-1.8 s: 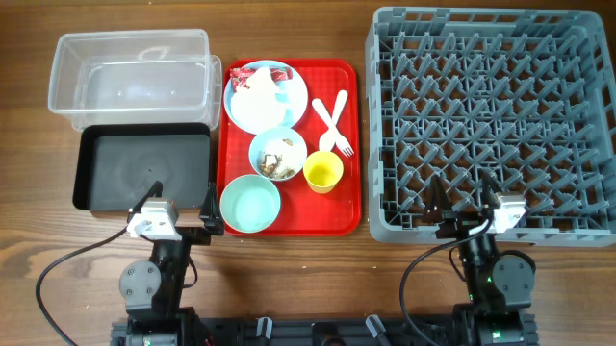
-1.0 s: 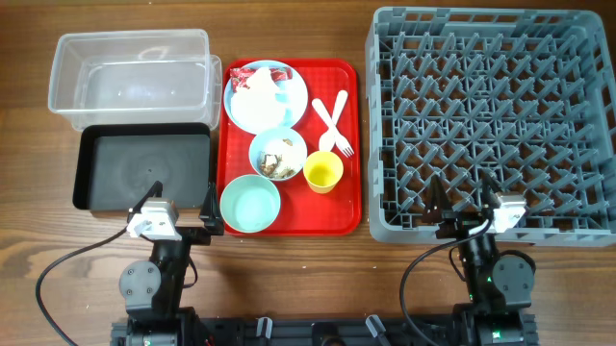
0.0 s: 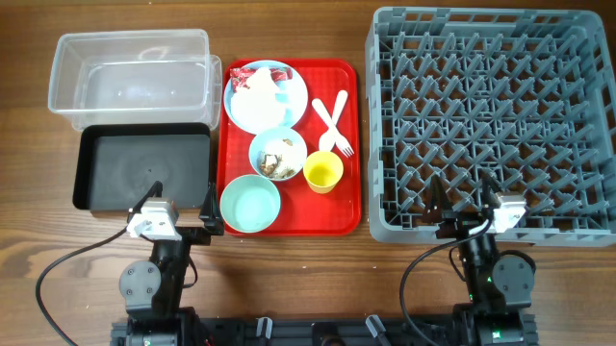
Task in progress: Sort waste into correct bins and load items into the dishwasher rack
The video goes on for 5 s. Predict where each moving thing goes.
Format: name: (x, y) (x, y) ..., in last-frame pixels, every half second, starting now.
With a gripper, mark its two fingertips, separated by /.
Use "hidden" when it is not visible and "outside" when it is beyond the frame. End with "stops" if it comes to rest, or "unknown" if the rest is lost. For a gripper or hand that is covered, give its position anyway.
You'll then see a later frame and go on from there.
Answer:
crumpled white napkin: (257, 100) (257, 100) (257, 100) (257, 100) (258, 100) (264, 100) (213, 67) (163, 65) (146, 88) stops
robot's left gripper: (161, 182)/(211, 184) (163, 180)/(213, 184) (155, 151)/(208, 155) (205, 71)/(255, 73) (252, 97)/(293, 98) (267, 100)/(268, 100) (235, 61)/(235, 61) (146, 66)/(156, 59) (151, 58)/(192, 39) (256, 43)/(297, 61) (264, 74)/(295, 93)
robot's right gripper: (435, 176)/(483, 175) (431, 176)/(481, 170) (428, 147)/(483, 133) (410, 117)/(458, 107) (405, 129)/(450, 127) (405, 129)/(450, 128) (405, 129)/(450, 128) (405, 124)/(449, 129) (406, 115)/(450, 120) stops

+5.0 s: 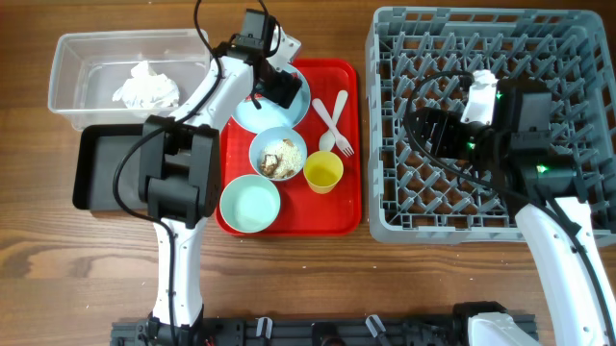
red wrapper: (269, 86) hidden hidden hidden hidden (150, 90) stops
yellow cup: (323, 171) (323, 171) (323, 171) (323, 171) (323, 171) (323, 171) (323, 164) (321, 131) (318, 104) (323, 103) (364, 129)
robot's left gripper: (264, 74)/(295, 93) (281, 89)/(281, 89) (193, 34)/(193, 34) (155, 67)/(198, 58) (244, 102)/(286, 92) (298, 155)/(326, 155) (309, 167)/(312, 167) (303, 135)/(303, 135) (307, 110)/(307, 109) (318, 114)/(318, 114) (297, 102)/(297, 89)
robot's right gripper: (406, 119)/(449, 124) (406, 119)/(449, 124) (406, 119)/(449, 124) (406, 119)/(449, 124) (406, 119)/(450, 124) (406, 119)/(450, 125) (406, 119)/(450, 125) (370, 116)/(400, 109) (332, 123)/(340, 106) (333, 115)/(338, 100) (355, 107)/(362, 103)

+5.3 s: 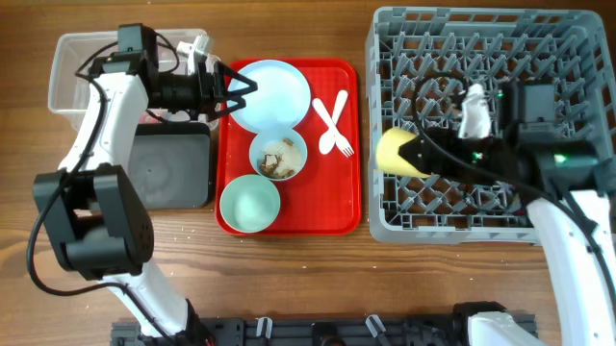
yellow cup: (402, 154) (420, 193) (407, 192) stops
light blue bowl: (278, 154) (278, 154) (278, 154) (278, 154) (278, 154) (275, 159) (256, 145) (197, 155) (154, 151) (134, 152) (122, 148)
rice and food scraps: (280, 159) (280, 159) (280, 159) (280, 159) (280, 159) (277, 164) (258, 150) (194, 159) (147, 166) (134, 185) (135, 180)
robot's left gripper: (248, 100)/(257, 86) (207, 91)/(242, 87) (224, 94)/(262, 96) (288, 134)/(313, 136) (304, 159)/(313, 159) (304, 160)/(304, 160) (295, 139)/(295, 139) (223, 137)/(223, 137) (155, 137)/(155, 137) (129, 140)/(129, 140) (111, 141)/(110, 141)
robot's right gripper: (403, 151)/(427, 157) (413, 184)/(442, 191) (390, 177)/(431, 183) (448, 95)/(491, 113) (448, 98)/(491, 113) (447, 98)/(491, 113) (447, 97)/(491, 111) stops

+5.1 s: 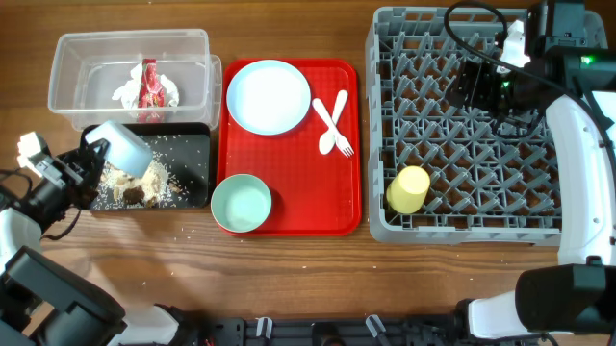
light blue bowl: (120, 148) (124, 154) (184, 155) (249, 156) (304, 157) (304, 157) (304, 157) (303, 157) (321, 124) (358, 62) (434, 8)
robot's left gripper: (107, 142)/(107, 142) (107, 145)/(107, 145) (149, 126)/(149, 126) (307, 138)/(307, 138) (309, 156)/(334, 158) (215, 115)/(244, 101) (176, 123)/(207, 106) (149, 124)/(184, 102) (129, 129)/(171, 100) stops
robot's right gripper: (447, 94)/(492, 108) (447, 94)/(492, 108) (445, 91)/(489, 105) (444, 91)/(488, 105) (443, 92)/(488, 106) (347, 85)/(383, 84) (325, 139)/(338, 139) (327, 152)/(336, 152) (324, 152)/(325, 152) (388, 70)/(388, 70) (456, 2)/(456, 2)

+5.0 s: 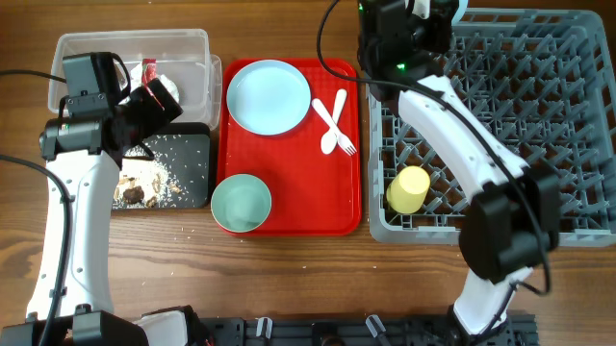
light blue bowl: (439, 5) (429, 21) (420, 37) (409, 54) (398, 68) stops
mint green bowl: (242, 203) (242, 203) (242, 203) (242, 203) (242, 203) (242, 202) (248, 197) (364, 112) (440, 73) (440, 89) (436, 99)
robot's right gripper: (456, 2)/(456, 2) (447, 21)/(448, 21) (433, 31)/(433, 31) (397, 42)/(422, 23) (349, 57)/(383, 32) (253, 161)/(277, 152) (272, 191)/(277, 190) (364, 102)/(365, 102) (489, 67)/(490, 67) (451, 83)/(452, 83) (452, 92)/(453, 92)

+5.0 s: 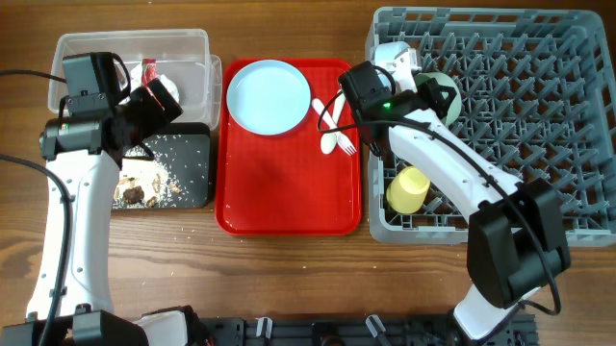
mint green bowl: (436, 99) (411, 122) (400, 138) stops
light blue plate: (269, 97) (269, 97) (269, 97) (269, 97) (277, 87) (292, 69) (306, 51) (415, 33) (470, 34) (465, 42) (461, 51)
robot's right gripper: (452, 92)/(453, 92) (396, 111)/(422, 86) (344, 74)/(385, 44) (286, 95)/(321, 85) (301, 108)/(319, 114) (301, 121)/(307, 123) (320, 111)/(321, 111) (481, 16)/(481, 16) (500, 30)/(500, 29) (461, 46)/(501, 31) (329, 59)/(377, 39)

